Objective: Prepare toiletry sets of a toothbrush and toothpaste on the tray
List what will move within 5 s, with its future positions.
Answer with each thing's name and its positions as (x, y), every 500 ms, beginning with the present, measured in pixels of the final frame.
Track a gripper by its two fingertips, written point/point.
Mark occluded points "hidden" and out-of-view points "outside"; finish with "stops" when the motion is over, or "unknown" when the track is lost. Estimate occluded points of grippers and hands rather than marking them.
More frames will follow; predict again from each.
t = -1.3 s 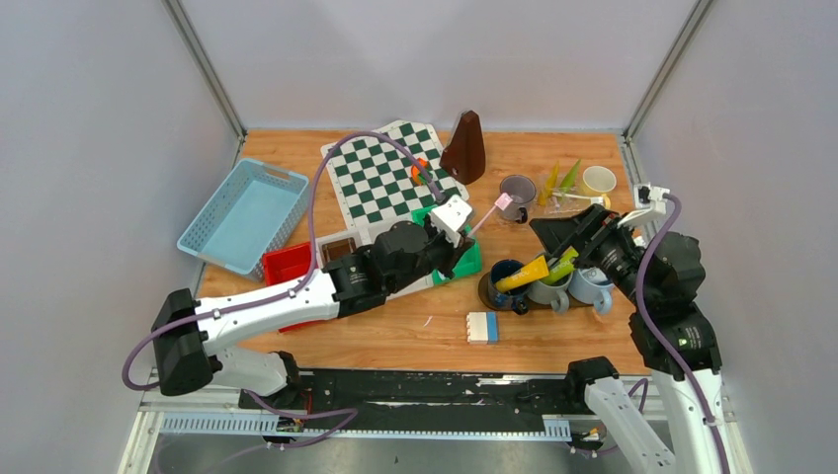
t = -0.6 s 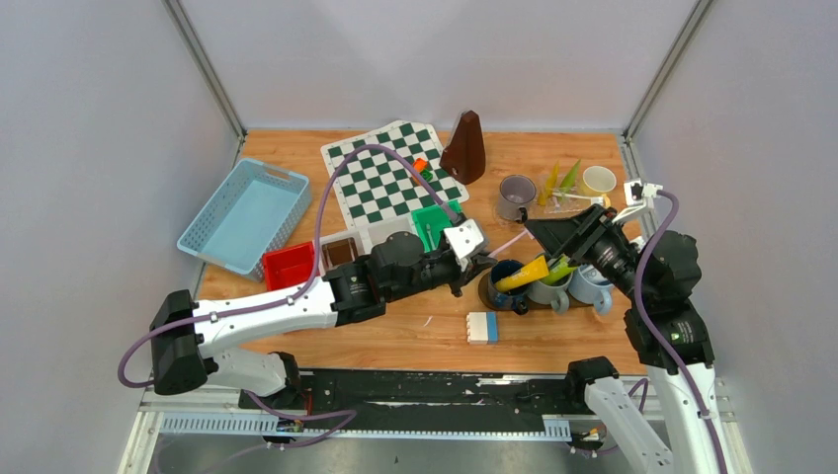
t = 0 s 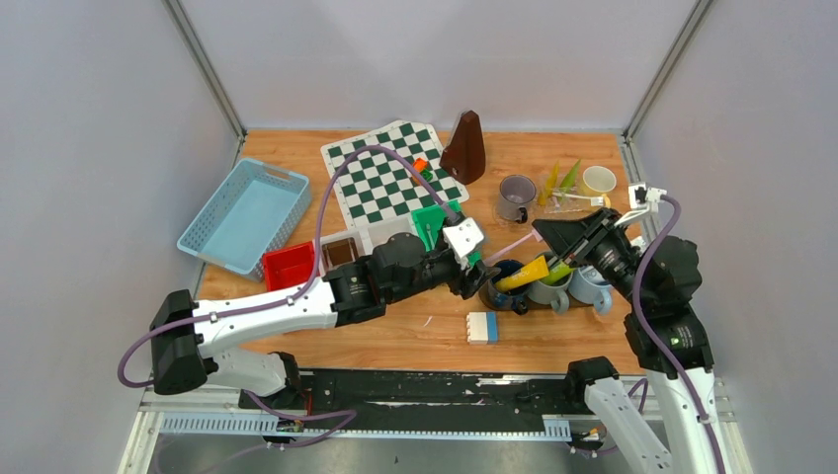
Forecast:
pink toothbrush: (512, 247) (532, 241) (526, 259) (518, 262) (521, 259) (521, 258) (521, 258) (521, 259) (521, 260) (528, 267) (528, 260)
robot's left gripper: (483, 243)/(501, 270) (415, 218)/(451, 240) (340, 236)/(380, 240) (323, 247)/(363, 248) (326, 241)/(366, 240) (292, 236)/(330, 225) (243, 245)/(286, 235) (238, 258)/(282, 250) stops
robot's right gripper: (537, 220)/(540, 220) (565, 214)/(570, 215) (555, 229)/(559, 230) (533, 235)/(542, 239) (547, 231)/(567, 238) (567, 223)/(601, 233) (537, 215)/(568, 227) (533, 216)/(556, 229) (539, 227)/(547, 232) (549, 225)/(557, 228) (553, 218)/(561, 219)

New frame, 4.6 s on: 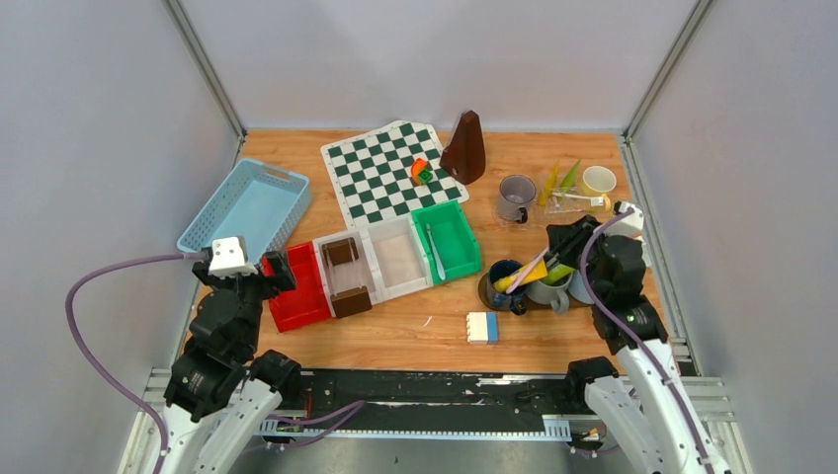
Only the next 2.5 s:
robot's left gripper: (239, 255)/(284, 249) (237, 256)/(282, 249) (235, 256)/(280, 249) (234, 257)/(278, 250) (230, 258)/(275, 252) (190, 264)/(238, 254)
robot's right gripper: (551, 226)/(558, 229) (552, 217)/(559, 218) (527, 224)/(534, 224) (529, 232)/(548, 233) (574, 221)/(613, 230) (645, 253)/(690, 268)

